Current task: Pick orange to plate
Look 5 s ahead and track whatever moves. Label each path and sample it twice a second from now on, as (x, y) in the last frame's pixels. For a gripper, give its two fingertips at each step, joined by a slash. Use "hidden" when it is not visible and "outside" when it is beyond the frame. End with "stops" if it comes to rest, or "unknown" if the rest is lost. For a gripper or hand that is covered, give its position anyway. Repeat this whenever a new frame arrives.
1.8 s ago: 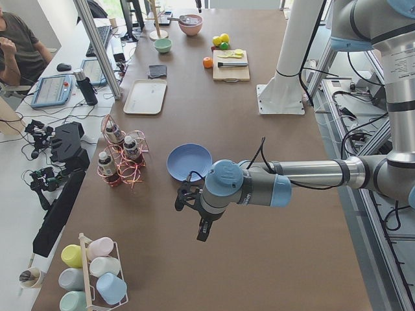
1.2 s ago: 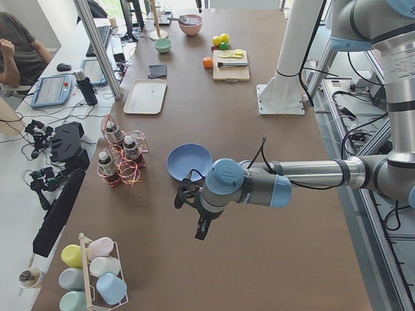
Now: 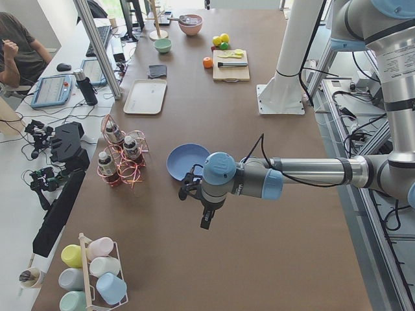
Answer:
blue plate: (189, 162) (189, 162) (189, 162) (189, 162) (189, 162) (189, 162) (189, 162) (189, 162) (191, 137) (198, 114) (210, 98)
robot's left gripper: (208, 223)/(215, 201) (211, 218)/(219, 196) (211, 219)/(219, 197) (212, 215)/(219, 193) (208, 209)/(215, 187) (197, 195)/(203, 176) (189, 191)/(193, 174) (188, 186)/(190, 178) (186, 164)/(186, 164) (198, 125)/(198, 125) (218, 109)/(218, 108)
robot's right gripper: (210, 12)/(209, 8) (211, 10)/(210, 5) (211, 9)/(210, 5) (211, 10)/(210, 6) (211, 9)/(209, 5) (209, 10)/(208, 7) (209, 12)/(207, 9) (209, 12)/(207, 10) (205, 15)/(204, 12) (198, 26)/(198, 22) (199, 48)/(201, 43)

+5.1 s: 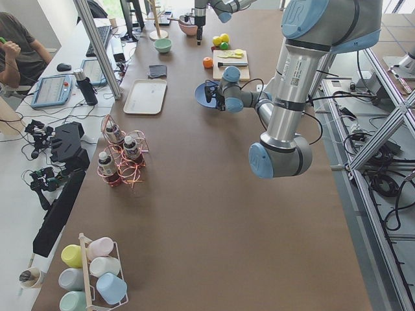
blue plate: (213, 95) (217, 95) (222, 95) stops
orange fruit: (207, 62) (207, 62) (207, 62) (207, 62) (207, 62) (207, 63) (214, 75) (221, 86) (223, 93) stops
robot's left gripper: (221, 108)/(221, 107) (226, 108)/(226, 108) (226, 109)/(226, 108) (226, 112)/(225, 105) (227, 113)/(225, 103) (225, 112)/(222, 101) (210, 118)/(209, 105) (201, 130)/(202, 116) stops
robot's right gripper: (200, 51)/(201, 46) (203, 61)/(203, 55) (204, 65)/(205, 60) (206, 66)/(206, 60) (207, 68)/(207, 62) (207, 67)/(207, 63) (208, 78)/(208, 73) (218, 92)/(219, 87) (221, 98)/(222, 92) (222, 99)/(222, 93) (214, 89)/(215, 83)

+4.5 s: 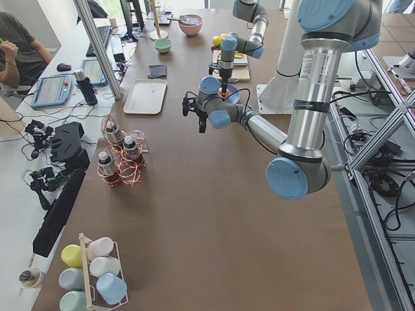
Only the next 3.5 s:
robot's left gripper: (201, 132)/(201, 118) (199, 132)/(199, 117) (192, 150)/(194, 133) (199, 194)/(204, 174) (204, 217)/(210, 196) (204, 220)/(208, 199) (200, 216)/(205, 194) (192, 214)/(197, 192)
robot's right gripper: (222, 99)/(222, 92) (212, 87)/(214, 81) (198, 51)/(197, 46) (199, 26)/(197, 21) (203, 18)/(200, 13) (203, 16)/(201, 11) stops

